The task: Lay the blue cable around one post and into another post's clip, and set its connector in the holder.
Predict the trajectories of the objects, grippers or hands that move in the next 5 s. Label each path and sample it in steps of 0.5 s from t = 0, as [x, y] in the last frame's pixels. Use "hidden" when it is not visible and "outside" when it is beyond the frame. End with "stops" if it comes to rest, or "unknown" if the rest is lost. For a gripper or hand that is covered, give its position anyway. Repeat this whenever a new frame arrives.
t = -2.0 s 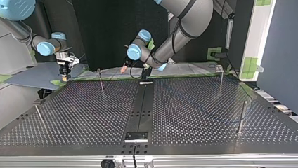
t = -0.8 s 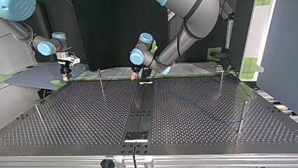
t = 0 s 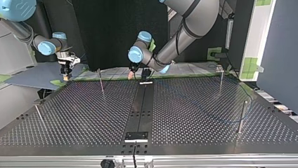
robot's left gripper: [132, 72] [130, 73] [129, 76] [125, 78] [122, 79] [122, 79] [123, 80] [123, 80] [125, 78] [133, 80] [144, 78]

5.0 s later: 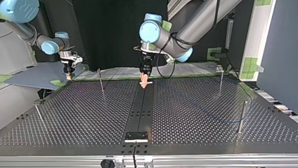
robot's left gripper: [144, 78] [150, 73] [160, 69] [174, 68] [186, 67] [204, 78] [223, 80] [240, 84] [258, 92] [266, 97] [262, 99]

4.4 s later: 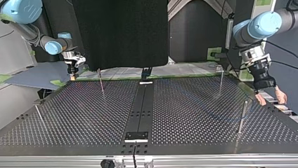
robot's left gripper: [269, 96] [259, 99] [271, 96] [263, 91] [254, 88] [243, 89] [252, 99] [253, 104] [258, 108] [256, 110] [257, 111]

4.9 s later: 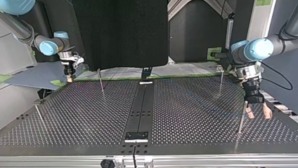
blue cable: [181, 91] [178, 91] [175, 91] [171, 90] [163, 90] [158, 89] [160, 89] stops
robot's left gripper: [257, 111] [253, 112] [247, 109] [246, 109] [244, 109] [243, 110] [242, 110] [241, 110] stops
robot's right gripper: [72, 78] [69, 75] [64, 78] [51, 85] [38, 88] [25, 93] [32, 91] [35, 95] [38, 97] stops

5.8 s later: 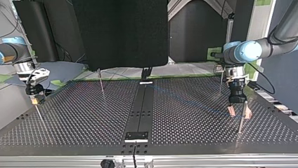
robot's left gripper: [238, 111] [238, 111] [238, 111] [237, 111] [237, 111] [237, 111] [239, 111] [234, 108] [236, 105] [233, 97] [235, 95]

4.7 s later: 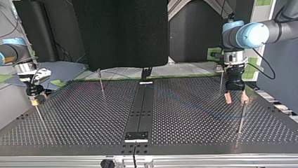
robot's left gripper: [235, 97] [234, 93] [235, 83] [245, 91] [263, 99] [261, 110] [273, 117] [278, 119] [266, 106] [261, 101] [255, 94]

